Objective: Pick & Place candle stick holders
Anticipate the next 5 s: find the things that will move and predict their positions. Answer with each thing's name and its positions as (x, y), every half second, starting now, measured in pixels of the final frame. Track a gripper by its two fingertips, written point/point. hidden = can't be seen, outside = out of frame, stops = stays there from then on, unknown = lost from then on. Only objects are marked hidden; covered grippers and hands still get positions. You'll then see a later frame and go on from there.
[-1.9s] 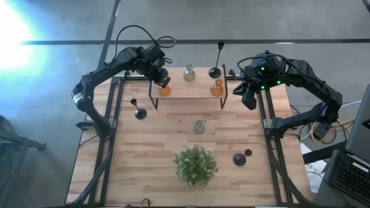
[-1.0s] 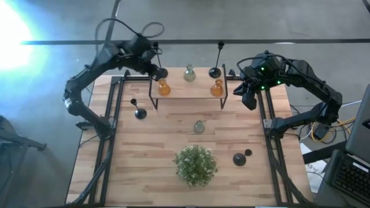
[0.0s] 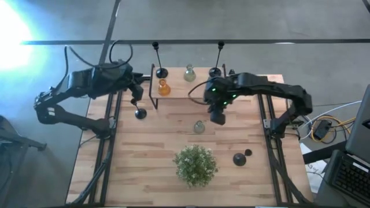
pale green glass vase: (199, 127) (199, 127) (199, 127) (199, 127) (199, 127) (198, 127) (196, 127) (195, 127) (193, 122) hidden hidden
robot's left gripper: (143, 75)/(146, 77) (146, 82)/(149, 85) (144, 83)/(147, 86) (142, 80)/(144, 83) (142, 80)/(145, 82) (142, 79)/(145, 82) (142, 79)/(145, 82) (143, 80)/(145, 82) (141, 77)/(143, 80) stops
robot's right gripper: (208, 112)/(209, 111) (202, 120)/(202, 117) (204, 122)/(204, 118) (208, 129)/(209, 125) (204, 131)/(205, 125) (199, 132)/(200, 125) (194, 129)/(195, 122) (191, 129)/(192, 122) (188, 126)/(189, 121) (185, 96)/(188, 92) (182, 85)/(187, 83)

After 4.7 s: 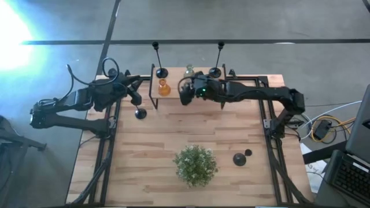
robot's left gripper: (140, 76)/(143, 79) (140, 75)/(143, 79) (140, 75)/(143, 79) (140, 75)/(143, 79) (140, 75)/(143, 79) (140, 75)/(143, 79) (140, 76)/(143, 79) (140, 76)/(143, 79) (143, 78)/(146, 81) (162, 91)/(163, 95) (175, 92)/(177, 95)
robot's right gripper: (183, 87)/(187, 84) (183, 84)/(188, 81) (186, 83)/(191, 82) (186, 83)/(191, 81) (185, 83)/(190, 81) (184, 83)/(190, 81) (184, 83)/(191, 80) (185, 81)/(193, 77) (189, 74)/(196, 70) (208, 66)/(209, 65) (214, 66)/(214, 66)

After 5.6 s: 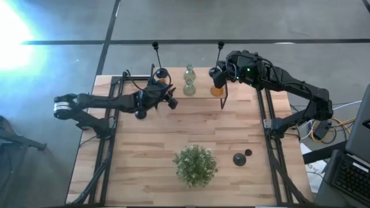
robot's left gripper: (173, 85)/(176, 87) (171, 83)/(174, 85) (170, 82)/(173, 85) (180, 90)/(181, 93) (155, 65)/(157, 70) (151, 59)/(152, 63) (150, 58)/(152, 62) (149, 56)/(151, 60) (146, 53)/(148, 57) (143, 49)/(146, 53) (144, 50)/(146, 54)
robot's right gripper: (217, 62)/(218, 62) (218, 62)/(218, 62) (218, 62)/(218, 62) (227, 60)/(227, 60) (241, 99)/(241, 99) (246, 136)/(246, 136) (254, 172)/(254, 172) (248, 177)/(248, 177) (240, 168)/(240, 168) (245, 170)/(245, 170) (260, 167)/(260, 167)

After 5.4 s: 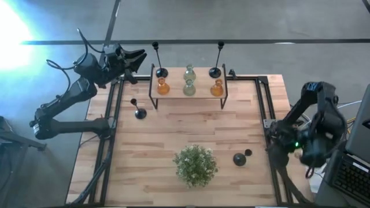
short black candlestick holder: (242, 158) (242, 158) (242, 158) (242, 158) (242, 158) (242, 158) (240, 155) (238, 150) (229, 130) (217, 101) (205, 71)
robot's right gripper: (267, 151)/(267, 151) (266, 149)/(266, 149) (267, 159)/(268, 156) (256, 162)/(257, 155) (249, 160)/(250, 154) (245, 158)/(247, 153) (243, 159)/(243, 155) (241, 155)/(241, 154) (234, 109)/(234, 108) (211, 76)/(211, 76) (201, 61)/(201, 60)

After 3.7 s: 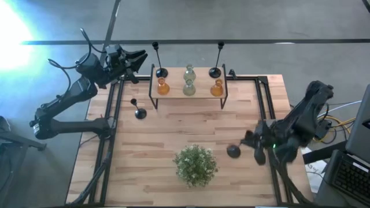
short black candlestick holder: (236, 148) (224, 118) (212, 89) (202, 65) (203, 66) (203, 70) (204, 75) stops
robot's right gripper: (241, 142)/(241, 142) (226, 92)/(226, 92) (205, 66)/(205, 66) (202, 59)/(202, 59) (203, 60)/(203, 60) (204, 64)/(204, 64) (203, 69)/(204, 69) (203, 71)/(203, 71) (203, 72)/(204, 71) (202, 73)/(205, 71) (200, 74)/(207, 71)

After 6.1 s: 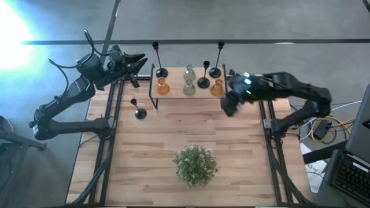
robot's left gripper: (145, 54)/(147, 58) (145, 56)/(148, 59) (146, 56)/(148, 60) (137, 66)/(139, 69) (122, 82)/(124, 84) (128, 96)/(130, 98) (124, 107)/(126, 109) (129, 112)/(130, 113) (132, 109)/(134, 110) (137, 111)/(137, 111) (140, 114)/(141, 114)
robot's right gripper: (221, 98)/(225, 94) (237, 113)/(237, 113) (231, 122)/(231, 122) (241, 112)/(241, 112) (245, 107)/(245, 107) stops

